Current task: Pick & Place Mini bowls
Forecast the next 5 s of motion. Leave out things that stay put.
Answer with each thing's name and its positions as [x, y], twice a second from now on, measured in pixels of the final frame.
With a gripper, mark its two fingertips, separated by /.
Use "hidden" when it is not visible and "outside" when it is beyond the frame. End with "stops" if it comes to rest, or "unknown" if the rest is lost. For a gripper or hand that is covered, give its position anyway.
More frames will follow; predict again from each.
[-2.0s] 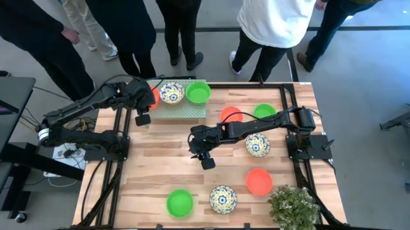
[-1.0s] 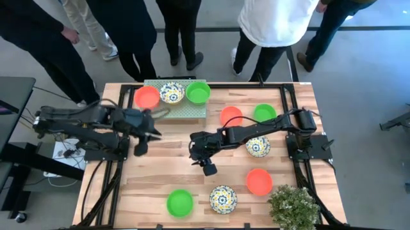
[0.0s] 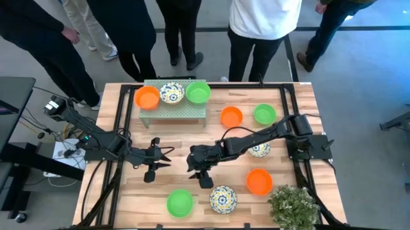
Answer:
green plastic bowl: [180, 203] [180, 203] [180, 203] [180, 203] [180, 203] [177, 202] [176, 198] [180, 173] [185, 157] [188, 153] [190, 151]
robot's left gripper: [171, 161]/[171, 165] [171, 161]/[171, 165] [171, 161]/[171, 165] [172, 168]/[171, 172] [175, 185]/[175, 188] [177, 190]/[176, 193] [178, 189]/[178, 190] [183, 162]/[183, 162] [186, 146]/[186, 146] [190, 141]/[190, 141] [191, 140]/[191, 141]
robot's right gripper: [189, 179]/[188, 173] [187, 193]/[186, 187] [187, 192]/[187, 186] [189, 192]/[188, 186] [200, 176]/[200, 169] [204, 171]/[203, 164] [204, 170]/[202, 163] [203, 180]/[200, 174] [194, 169]/[191, 163] [198, 162]/[195, 157] [199, 160]/[197, 157]

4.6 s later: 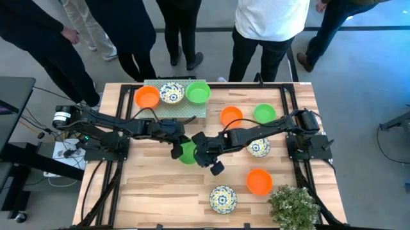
green plastic bowl: [188, 152] [190, 151] [195, 151] [211, 143] [214, 101] [199, 86] [198, 89] [199, 90] stops
robot's left gripper: [190, 141]/[190, 141] [192, 140]/[192, 140] [193, 138]/[194, 143] [192, 146]/[192, 150] [179, 140]/[179, 140] stops
robot's right gripper: [198, 161]/[196, 156] [199, 159]/[199, 158] [201, 162]/[201, 161] [213, 159]/[213, 158] [209, 109]/[209, 108] [196, 99]/[196, 99] [196, 99]/[196, 99] [198, 102]/[198, 100] [193, 108]/[193, 102] [197, 113]/[197, 107] [219, 123]/[220, 117]

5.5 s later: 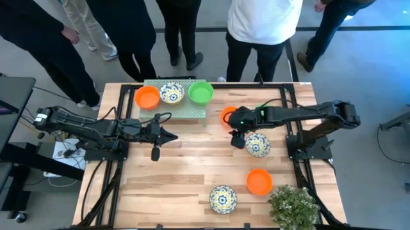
orange plastic bowl: [231, 117] [231, 117] [231, 117] [227, 122] [217, 135] [204, 150] [204, 149] [203, 148] [200, 147] [188, 146] [165, 124]
robot's left gripper: [178, 137]/[178, 137] [178, 136]/[178, 138] [178, 136]/[178, 139] [178, 136]/[178, 139] [178, 149]/[176, 152] [189, 155]/[187, 159] [196, 151]/[195, 154] [197, 154]/[195, 157] [195, 157]/[195, 157] [183, 161]/[183, 161] [165, 133]/[165, 133]
robot's right gripper: [228, 133]/[230, 128] [224, 130]/[227, 125] [226, 129]/[228, 123] [228, 129]/[228, 128] [216, 147]/[216, 146] [207, 163]/[207, 163] [207, 162]/[207, 162] [206, 161]/[206, 160] [200, 156]/[199, 152] [202, 156]/[200, 149] [200, 155]/[199, 149]

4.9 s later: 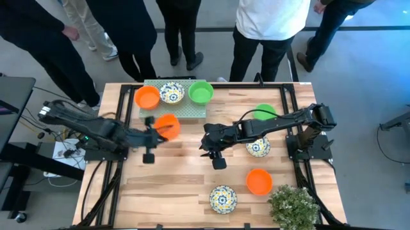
orange plastic bowl: [167, 127] [158, 112] [150, 98] [146, 92] stops
robot's left gripper: [168, 140]/[168, 140] [151, 105]/[151, 105] [149, 102]/[149, 103] [152, 103]/[153, 104] [151, 99]/[152, 100] [155, 101]/[157, 104] [170, 130]/[169, 134] [176, 150]/[175, 154] stops
robot's right gripper: [201, 156]/[200, 149] [200, 155]/[199, 149] [201, 155]/[199, 149] [201, 155]/[199, 149] [201, 155]/[199, 149] [201, 155]/[199, 149] [199, 155]/[198, 149] [199, 158]/[198, 152] [210, 147]/[211, 142] [227, 132]/[230, 128] [243, 140]/[248, 138]

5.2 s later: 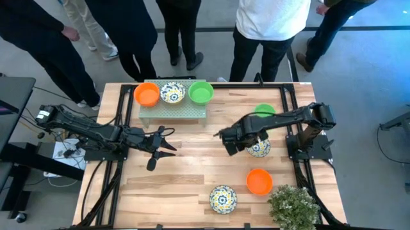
blue and yellow patterned bowl: [258, 145] [258, 147] [258, 148] [259, 148] [259, 148] [259, 148] [256, 146] [227, 149] [203, 152] stops
robot's left gripper: [177, 151]/[176, 155] [177, 151]/[176, 155] [177, 151]/[176, 155] [177, 151]/[176, 155] [177, 151]/[176, 155] [177, 151]/[176, 155] [177, 151]/[176, 155] [175, 157]/[174, 161] [178, 161]/[176, 165] [195, 152]/[193, 156] [197, 157]/[195, 160]
robot's right gripper: [242, 146]/[247, 144] [246, 153]/[251, 151] [242, 154]/[246, 150] [246, 150]/[249, 148] [245, 150]/[248, 148] [248, 154]/[251, 152] [248, 154]/[249, 154] [227, 160]/[227, 159] [205, 165]/[204, 164] stops

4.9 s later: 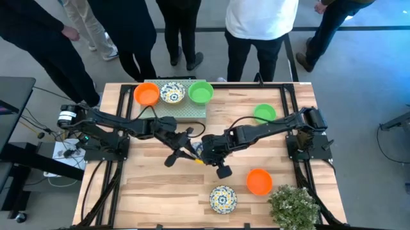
blue and yellow patterned bowl: [202, 151] [201, 152] [199, 150] [194, 152] [172, 131] [167, 98] [170, 89] [171, 90] stops
robot's left gripper: [197, 157]/[195, 160] [196, 159]/[193, 162] [194, 161]/[194, 161] [191, 168]/[191, 169] [173, 154]/[173, 154] [169, 104]/[169, 105] [175, 99]/[175, 100] [176, 100]/[176, 101] [175, 98]/[176, 99] [177, 101]/[177, 103] [176, 100]/[177, 103]
robot's right gripper: [206, 163]/[206, 162] [204, 162]/[204, 161] [204, 160]/[203, 158] [203, 162]/[200, 156] [203, 162]/[200, 155] [200, 157]/[197, 151] stops

